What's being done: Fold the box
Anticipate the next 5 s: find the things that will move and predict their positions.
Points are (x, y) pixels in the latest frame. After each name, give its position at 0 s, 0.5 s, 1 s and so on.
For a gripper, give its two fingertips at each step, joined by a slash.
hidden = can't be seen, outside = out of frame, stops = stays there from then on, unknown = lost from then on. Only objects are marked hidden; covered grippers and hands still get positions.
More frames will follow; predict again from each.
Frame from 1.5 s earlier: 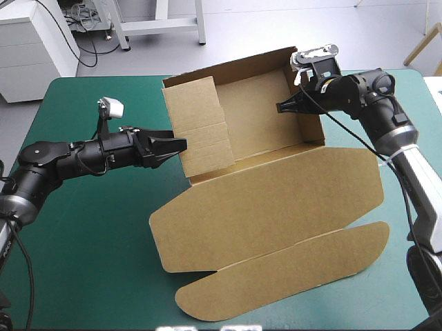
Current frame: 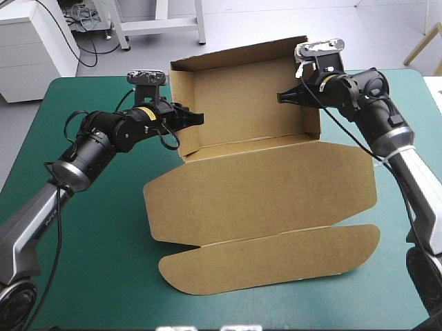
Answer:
brown cardboard box: (257, 170) (252, 198) (247, 225) (244, 229) (242, 232) (241, 232) (241, 232) (241, 232) (241, 231) (252, 230) (290, 218)
left gripper: (189, 114)/(183, 113) (188, 134)/(183, 133) (186, 152)/(182, 151) (186, 156)/(180, 154) (191, 160)/(175, 155) (175, 144)/(159, 134) (127, 171)/(109, 155) (117, 225)/(97, 210) (117, 242)/(98, 227) stops
right gripper: (304, 99)/(309, 98) (298, 122)/(303, 121) (292, 144)/(298, 143) (288, 150)/(296, 148) (277, 162)/(296, 153) (287, 145)/(306, 135) (290, 141)/(309, 132) (280, 154)/(300, 145) (278, 160)/(294, 152) (283, 153)/(291, 150) outside

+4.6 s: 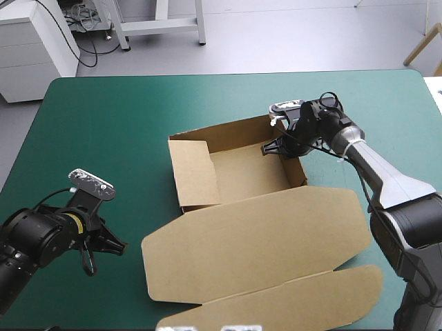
brown cardboard box: (254, 230) (298, 215) (341, 199) (384, 183) (388, 181) stops
left gripper: (117, 243)/(98, 228) (117, 243)/(98, 228) (117, 243)/(98, 228) (117, 243)/(98, 228) (117, 242)/(97, 227) (113, 238)/(94, 223) (116, 234)/(95, 218) (122, 231)/(98, 213) (121, 243)/(99, 223) (116, 262)/(95, 242) (113, 272)/(92, 252)
right gripper: (285, 152)/(290, 150) outside outside outside outside (396, 105)/(415, 101) (328, 124)/(345, 115) (324, 172)/(337, 158) (333, 218)/(341, 200) (334, 235)/(342, 215) (334, 245)/(343, 223)

